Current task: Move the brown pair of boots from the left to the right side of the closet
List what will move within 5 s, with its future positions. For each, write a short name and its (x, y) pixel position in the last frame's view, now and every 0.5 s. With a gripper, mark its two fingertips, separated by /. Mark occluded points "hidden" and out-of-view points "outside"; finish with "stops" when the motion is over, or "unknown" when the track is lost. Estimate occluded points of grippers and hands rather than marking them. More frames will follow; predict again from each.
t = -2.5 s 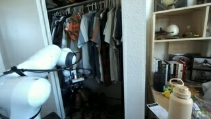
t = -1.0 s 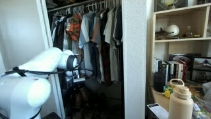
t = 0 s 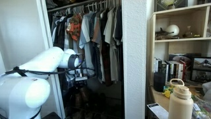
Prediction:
brown pair of boots: (81, 98) (81, 98) (81, 98) (81, 98) (81, 98) (81, 98) (80, 98) (80, 95) (81, 92) (84, 88) (87, 86)
gripper: (86, 88)/(79, 90) (85, 90)/(78, 91) (85, 91)/(78, 93) (85, 93)/(78, 96) (83, 94)/(79, 96) (80, 96)/(79, 96) (79, 95)/(78, 96) (75, 93)/(75, 93) (78, 87)/(78, 87) (81, 83)/(81, 83) (85, 82)/(84, 82)

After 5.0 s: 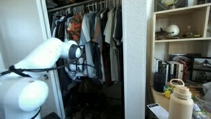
brown pair of boots: (87, 86) (91, 84) (98, 84) (104, 85) (107, 88) (108, 93) (109, 98) (111, 100) (110, 100) (111, 99) (113, 100)
gripper: (85, 82)/(84, 82) (90, 80)/(89, 80) (96, 80)/(96, 80) (104, 81)/(103, 81) (107, 83)/(106, 83) (105, 89)/(104, 89) (109, 93)/(108, 93) (111, 95)/(110, 95) (111, 95)/(110, 95) (111, 93)/(110, 93) (114, 92)/(112, 93)

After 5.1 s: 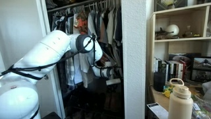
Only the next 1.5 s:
brown pair of boots: (113, 100) (113, 105) (113, 107) (113, 107)
gripper: (115, 92)/(113, 92) (119, 88)/(113, 90) (114, 83)/(106, 84) (104, 79)/(96, 79)

